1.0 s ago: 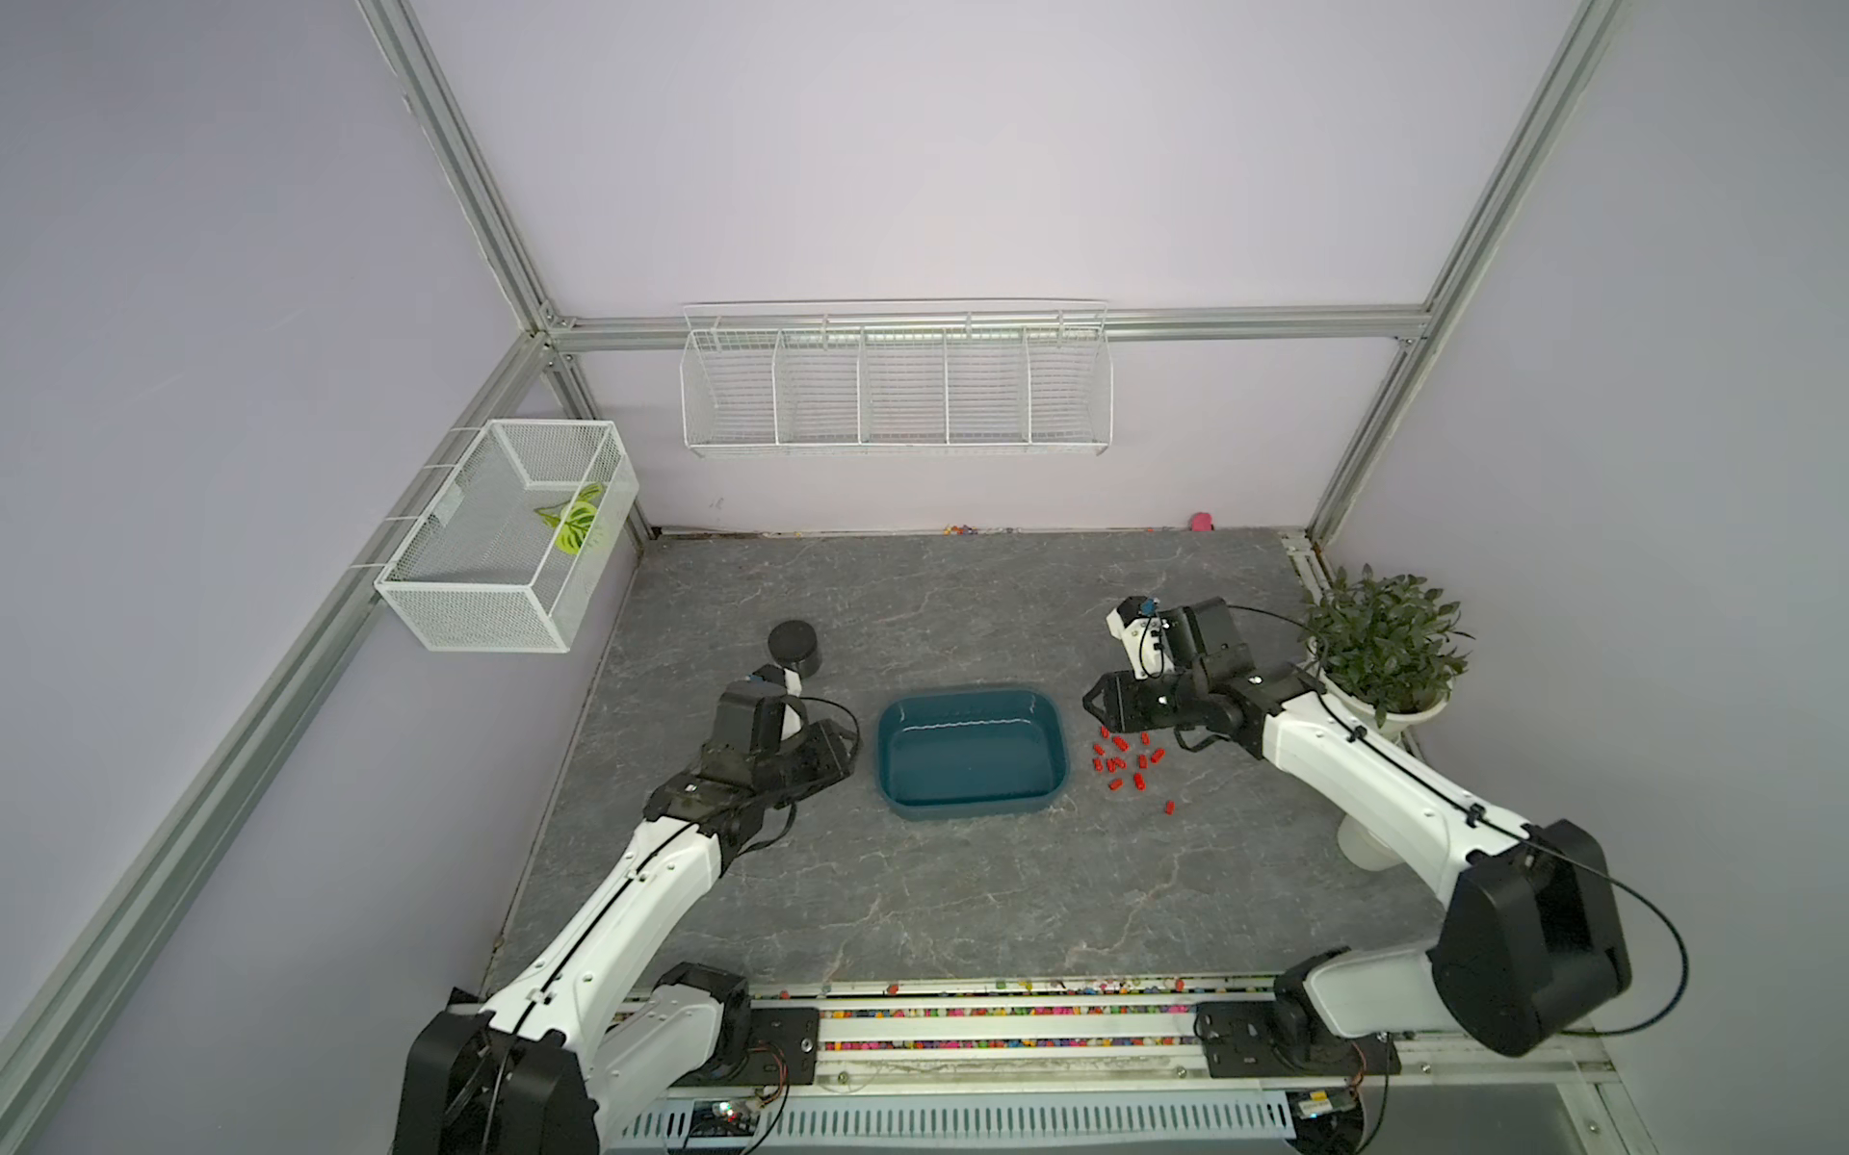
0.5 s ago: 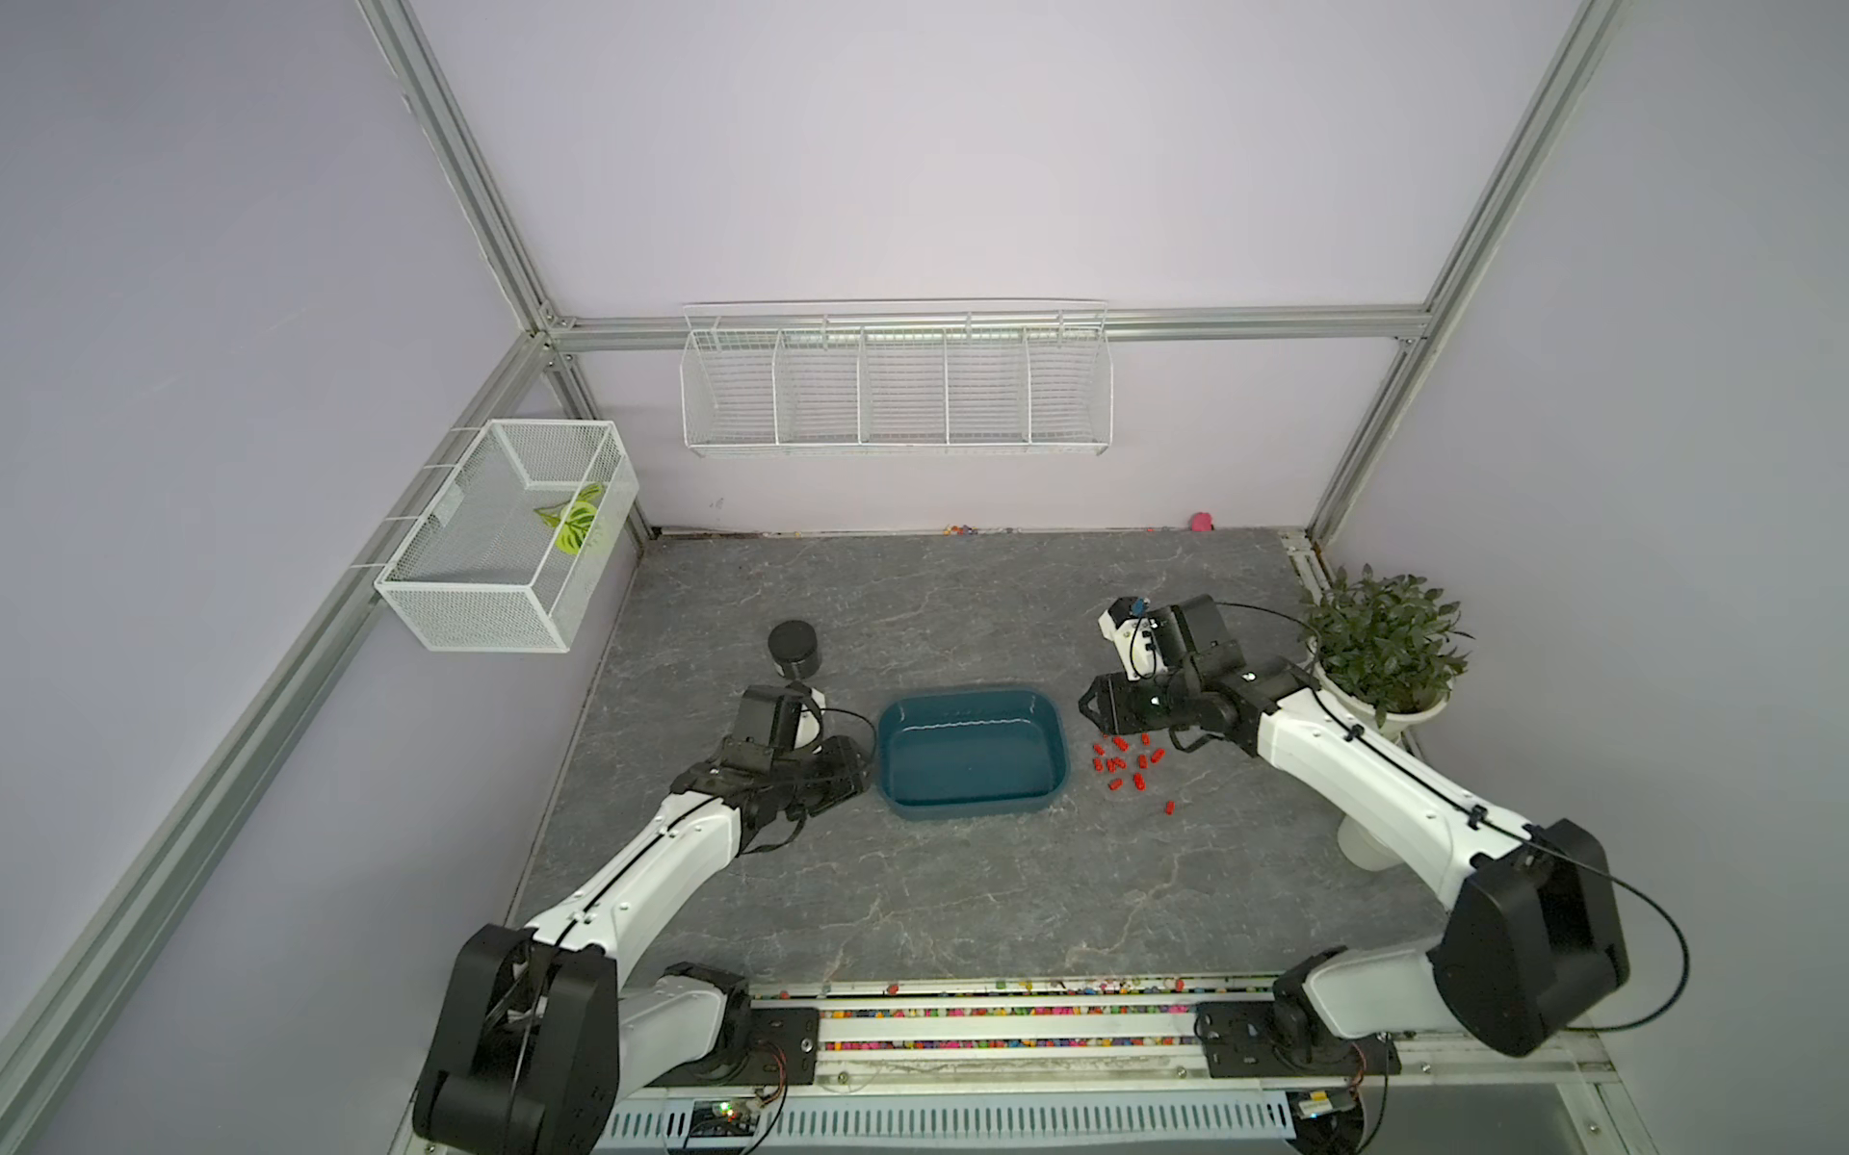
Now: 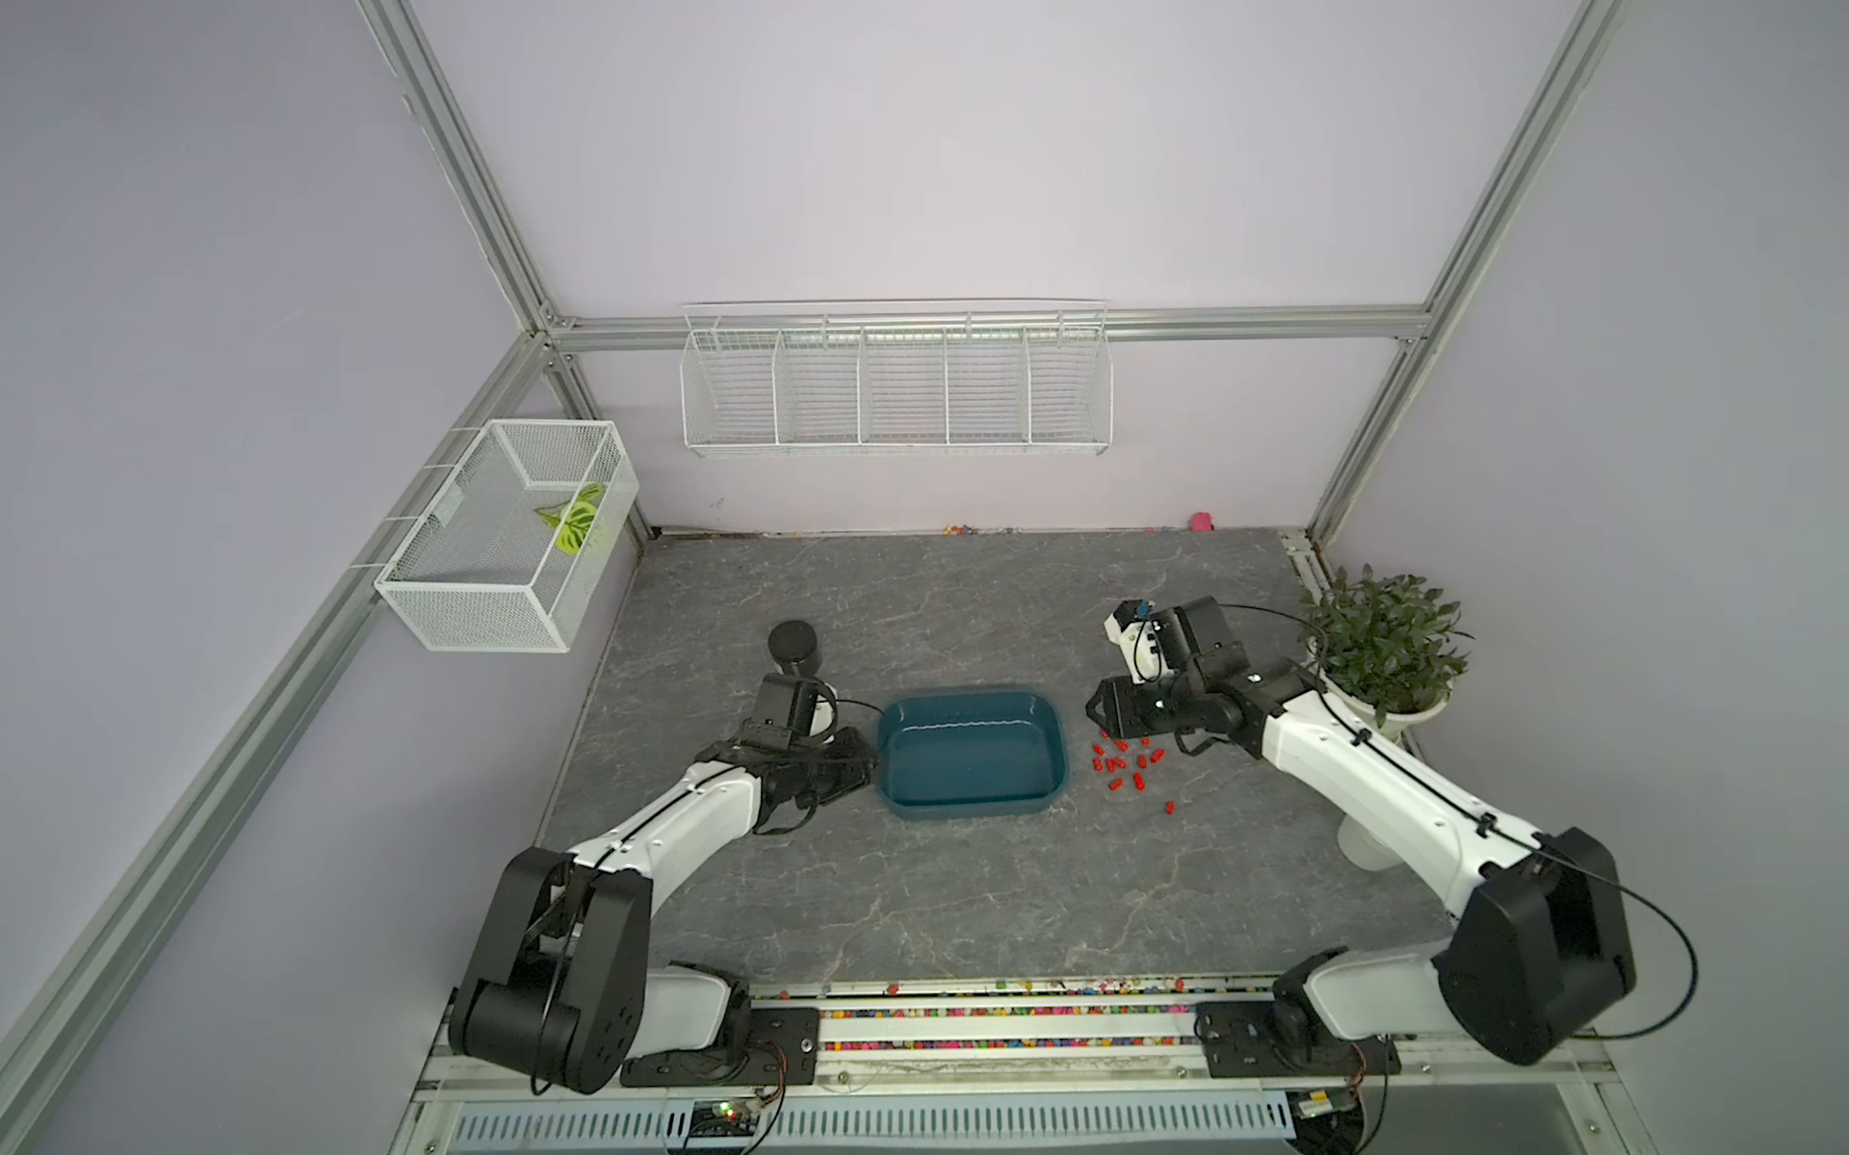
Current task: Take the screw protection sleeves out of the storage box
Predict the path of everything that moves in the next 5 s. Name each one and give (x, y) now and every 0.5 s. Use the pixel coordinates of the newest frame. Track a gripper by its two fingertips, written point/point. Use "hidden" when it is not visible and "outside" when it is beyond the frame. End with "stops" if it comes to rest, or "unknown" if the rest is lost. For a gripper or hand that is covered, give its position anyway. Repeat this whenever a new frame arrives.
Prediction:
teal storage box: (971, 751) (971, 751) (976, 748) (979, 738) (979, 721) stops
robot's left gripper: (864, 773)/(884, 763) (874, 760)/(889, 753) (884, 748)/(897, 741) (886, 738)/(897, 731) (888, 720)/(899, 715) (891, 699)/(905, 694) (846, 683)/(883, 670) (770, 656)/(827, 646) (694, 703)/(769, 689) (698, 696)/(771, 685) (703, 686)/(773, 678)
robot's right gripper: (1087, 712)/(1113, 708) (1091, 711)/(1117, 708) (1092, 712)/(1118, 709) (1093, 714)/(1118, 711) (1093, 714)/(1119, 711) (1094, 717)/(1120, 713) (1106, 717)/(1133, 713) (1161, 678)/(1235, 677) (1183, 705)/(1256, 698) (1201, 694)/(1273, 695) (1182, 693)/(1249, 691)

